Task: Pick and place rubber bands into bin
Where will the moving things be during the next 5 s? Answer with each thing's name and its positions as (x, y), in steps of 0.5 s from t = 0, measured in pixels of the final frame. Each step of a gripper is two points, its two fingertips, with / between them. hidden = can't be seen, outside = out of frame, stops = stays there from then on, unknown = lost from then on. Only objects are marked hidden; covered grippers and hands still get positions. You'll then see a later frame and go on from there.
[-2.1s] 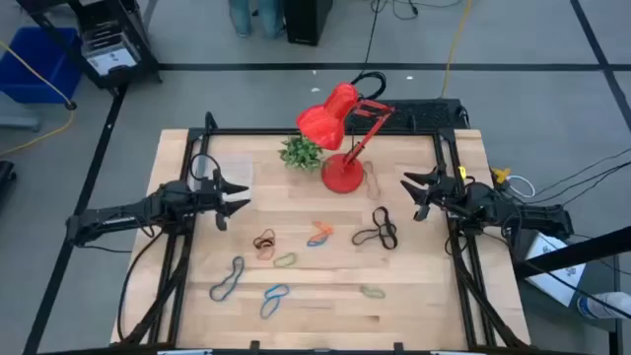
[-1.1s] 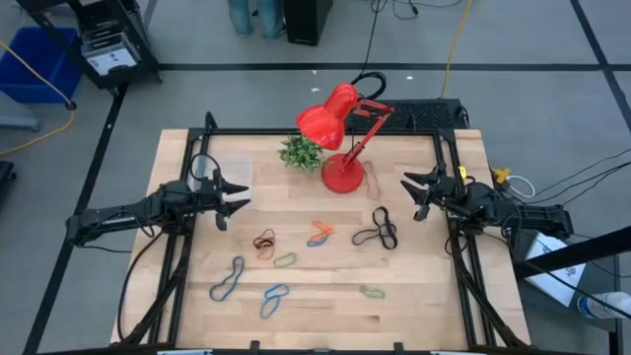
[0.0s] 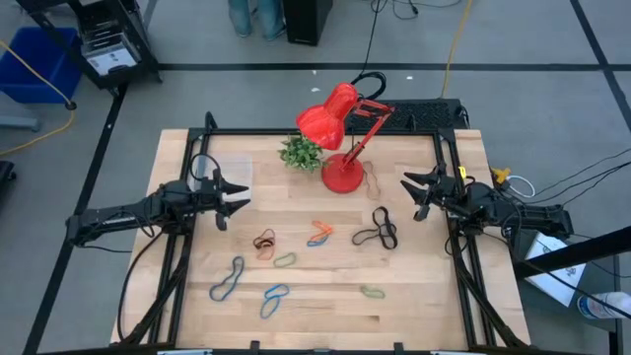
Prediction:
robot's left gripper: (249, 190)/(251, 201) (249, 190)/(251, 201) (248, 187)/(250, 198) (252, 194)/(251, 207) (245, 219)/(245, 232) (251, 238)/(251, 250) (258, 239)/(259, 251) (258, 239)/(259, 251) (256, 240)/(257, 252) (257, 240)/(258, 251) (257, 246)/(257, 246)

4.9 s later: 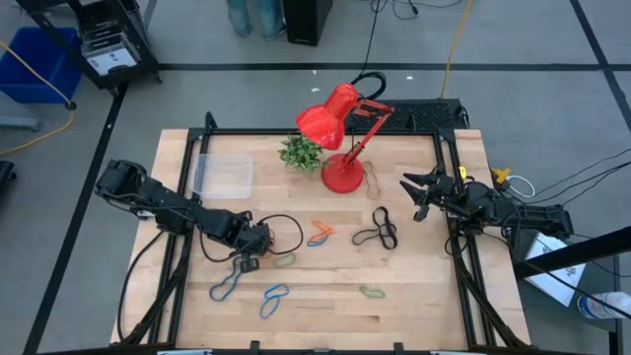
small black rubber band: hidden hidden (250, 193) hidden hidden hidden hidden hidden hidden hidden (236, 183)
robot's left gripper: (257, 245)/(257, 247) (254, 242)/(254, 243) (241, 192)/(242, 192) (223, 170)/(224, 171) (232, 177)/(233, 177) (230, 188)/(231, 188) (229, 188)/(232, 189) (233, 174)/(243, 180) (258, 194)/(259, 206) (272, 211)/(272, 221) (270, 224)/(269, 231)

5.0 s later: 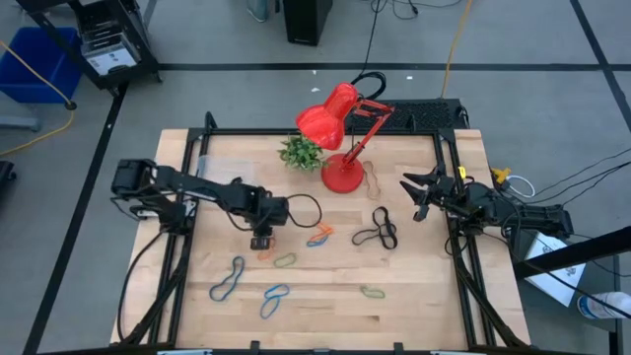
red rubber band: (265, 239) (265, 239) (266, 239) (266, 233) (256, 201) (233, 173) hidden hidden hidden hidden hidden
robot's left gripper: (270, 224)/(269, 231) (268, 228)/(268, 233) (268, 230)/(268, 230) (261, 215)/(261, 215) (253, 188)/(253, 188) (231, 165)/(231, 165) (220, 155)/(220, 155) (224, 159)/(224, 159) (222, 172)/(222, 172) (223, 181)/(223, 181) (224, 181)/(226, 182)

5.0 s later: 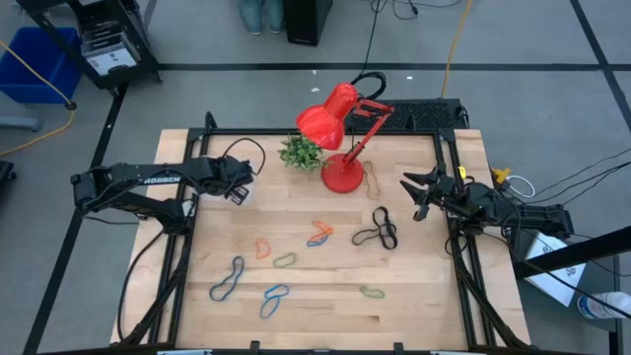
robot's left gripper: (224, 181)/(226, 182) (222, 180)/(230, 186) (250, 173)/(256, 183) (259, 210)/(259, 222) (265, 231)/(264, 243) (263, 236)/(262, 247) (264, 239)/(263, 248) (265, 244)/(265, 244) (264, 238)/(264, 239) (257, 208)/(257, 209) (233, 167)/(233, 167)

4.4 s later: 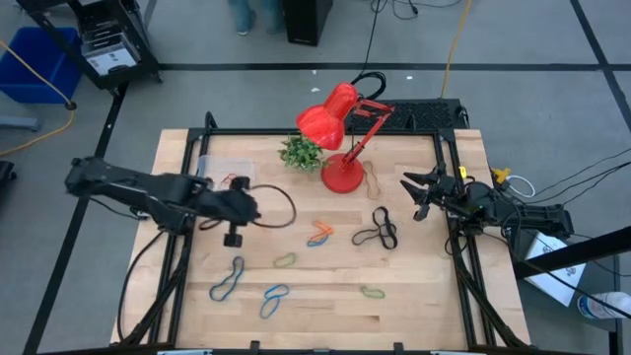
robot's left gripper: (260, 214)/(260, 215) (239, 170)/(239, 170) (223, 163)/(223, 163) (219, 175)/(219, 175) (223, 181)/(224, 182) (225, 179)/(228, 181) (224, 174)/(234, 181) (238, 158)/(248, 169) (260, 192)/(260, 206) (253, 227)/(249, 242) (237, 242)/(238, 257)

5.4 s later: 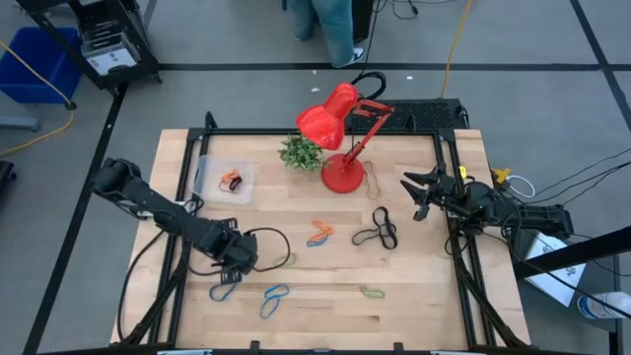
long blue rubber band: (228, 280) (226, 280) (226, 280) (226, 280) (226, 280) (226, 279) (238, 249) (240, 207) (225, 175) hidden hidden
robot's left gripper: (236, 247)/(237, 262) (233, 247)/(236, 261) (234, 246)/(237, 261) (235, 246)/(237, 261) (235, 252)/(236, 260) (237, 257)/(237, 257) (246, 236)/(246, 236) (242, 186)/(243, 186) (217, 151)/(218, 152) (210, 147)/(210, 147) (213, 158)/(213, 158)

